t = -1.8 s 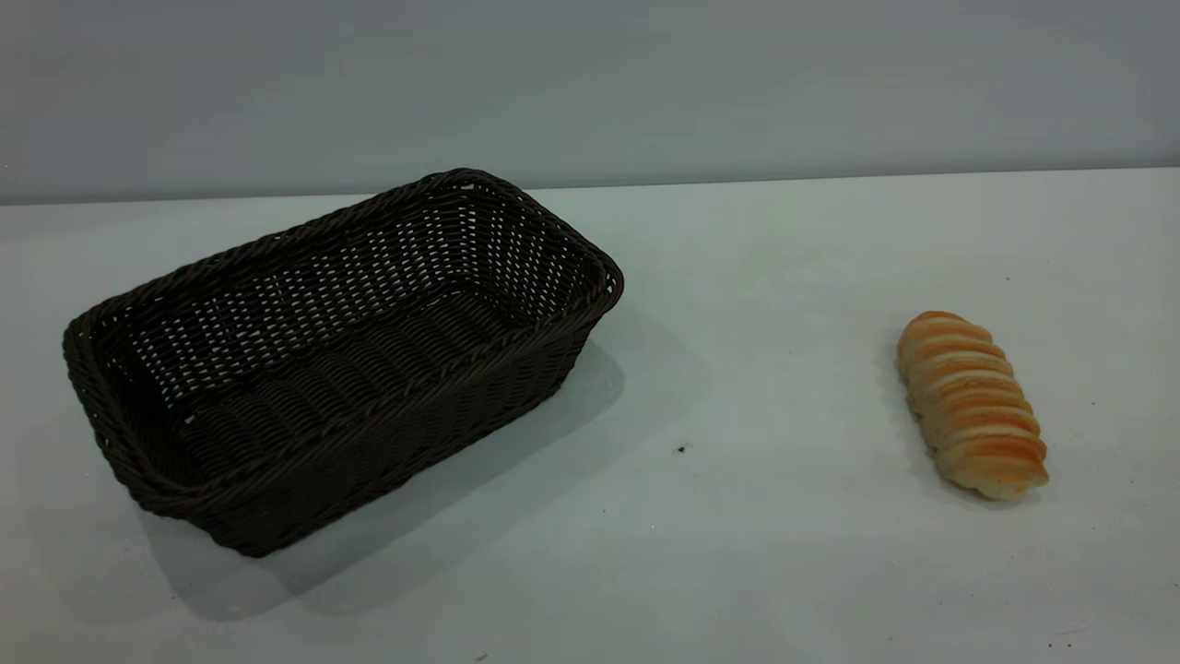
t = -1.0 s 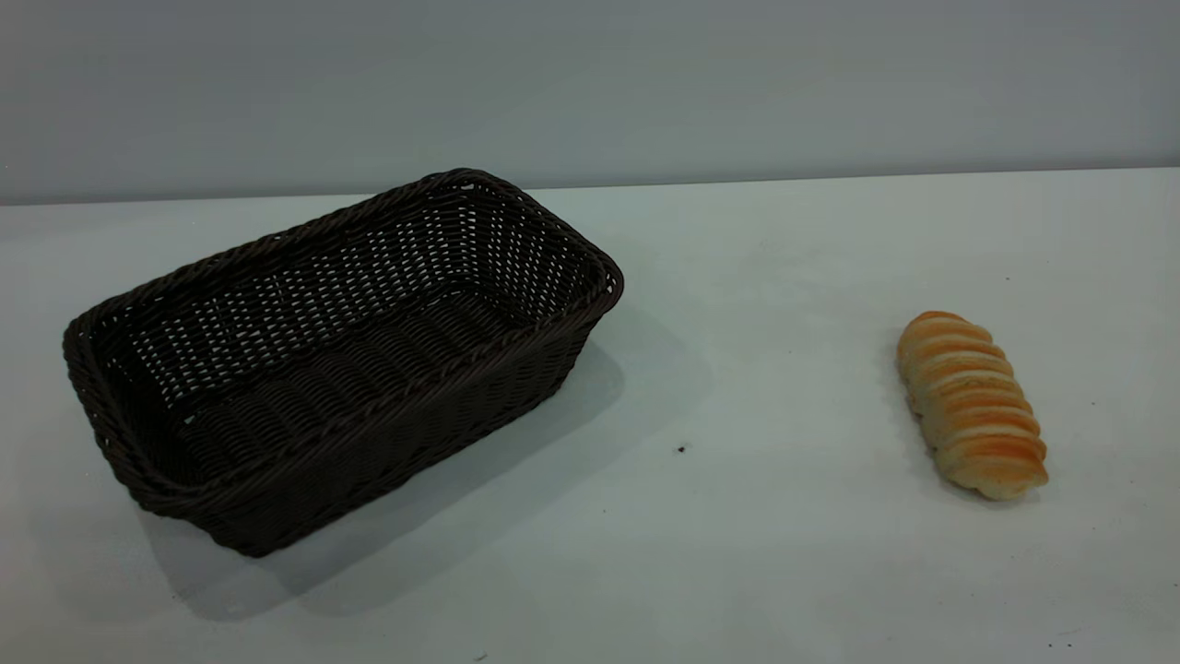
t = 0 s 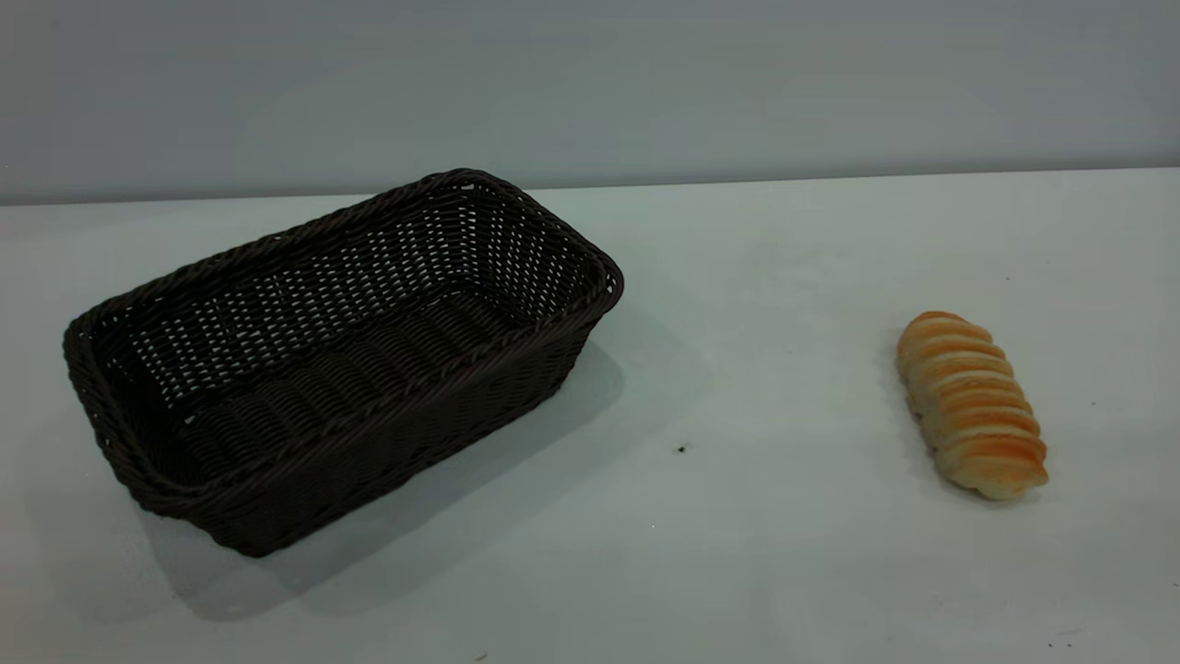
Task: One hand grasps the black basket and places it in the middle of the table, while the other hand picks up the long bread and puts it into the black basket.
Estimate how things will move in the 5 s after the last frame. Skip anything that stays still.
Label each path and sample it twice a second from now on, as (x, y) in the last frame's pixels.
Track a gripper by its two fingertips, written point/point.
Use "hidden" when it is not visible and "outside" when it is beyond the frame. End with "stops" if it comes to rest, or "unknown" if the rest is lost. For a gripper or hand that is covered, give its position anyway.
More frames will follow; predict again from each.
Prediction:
black wicker basket: (343, 360) (343, 360) (343, 360) (344, 358) (374, 322) (405, 285) (435, 249) (512, 340) (533, 366) stops
robot's left gripper: outside outside outside outside/(96, 350) (88, 449)/(177, 411) (187, 466)/(208, 454) (217, 302)/(239, 295) (337, 374)/(355, 371) (319, 379)/(371, 369) (159, 190)/(245, 191) outside
robot's right gripper: outside outside outside outside outside outside outside outside outside outside (1077, 313)/(1159, 311)

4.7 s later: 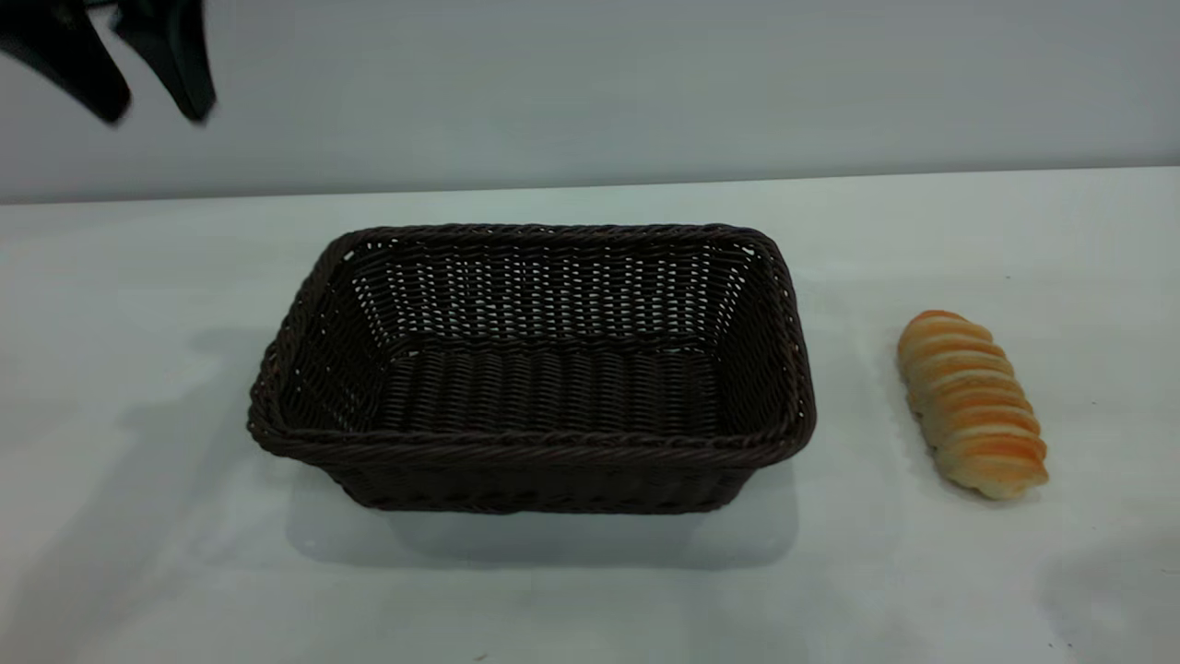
long ridged bread: (972, 404) (974, 406) (977, 408) (828, 243) (641, 294) (657, 369) (645, 373) (635, 380) (624, 388) (616, 395) (616, 395)
robot's left gripper: (120, 107)/(212, 107) outside outside outside outside outside outside outside outside outside outside
robot's right gripper: outside (1008, 355)/(1083, 350) (1012, 426)/(1030, 424) (877, 155)/(882, 155) (686, 179)/(734, 176) outside outside outside outside outside outside

